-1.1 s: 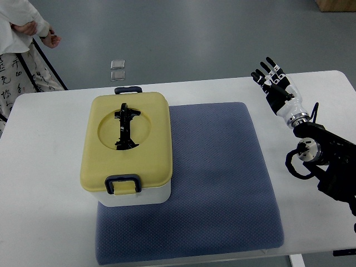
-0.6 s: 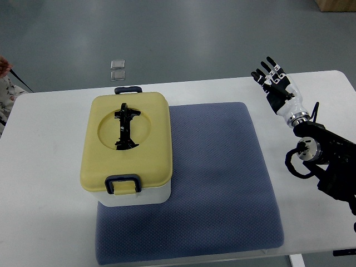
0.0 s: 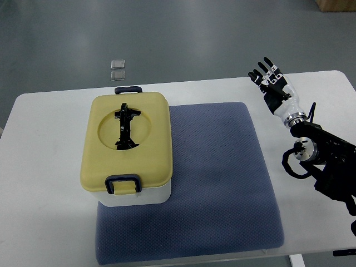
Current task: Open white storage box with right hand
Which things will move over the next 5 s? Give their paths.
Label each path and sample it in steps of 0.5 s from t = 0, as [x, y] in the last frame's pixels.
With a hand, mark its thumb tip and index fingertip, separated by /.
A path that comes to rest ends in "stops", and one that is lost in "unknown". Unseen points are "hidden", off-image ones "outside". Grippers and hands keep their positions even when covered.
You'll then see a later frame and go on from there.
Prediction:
yellow lid with black handle: [127, 140] [127, 140] [127, 140] [127, 140] [127, 140] [127, 140] [127, 140] [127, 140] [127, 141] [122, 132] [147, 83]
white and black robot hand: [262, 87]/[265, 58] [264, 82]/[267, 52] [224, 90]/[205, 63] [183, 97]/[143, 74] [142, 105]/[81, 85] [142, 117]/[93, 107] [142, 129]/[106, 130] [135, 126]/[115, 133] [132, 126]/[117, 134] [121, 115]/[106, 123] [154, 61]/[137, 64]

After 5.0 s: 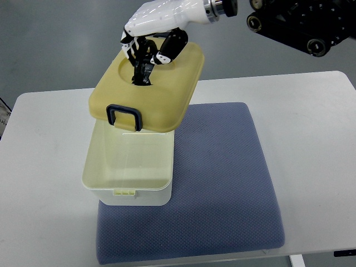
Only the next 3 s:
yellow lid with black handle: [147, 83] [215, 70] [229, 102] [223, 123] [217, 144] stops
white and black robot hand: [154, 61]/[137, 64] [224, 49]/[209, 54] [239, 84]/[225, 88] [232, 109]/[219, 111] [226, 133]/[212, 134] [224, 137]/[191, 105] [223, 72]/[222, 28]

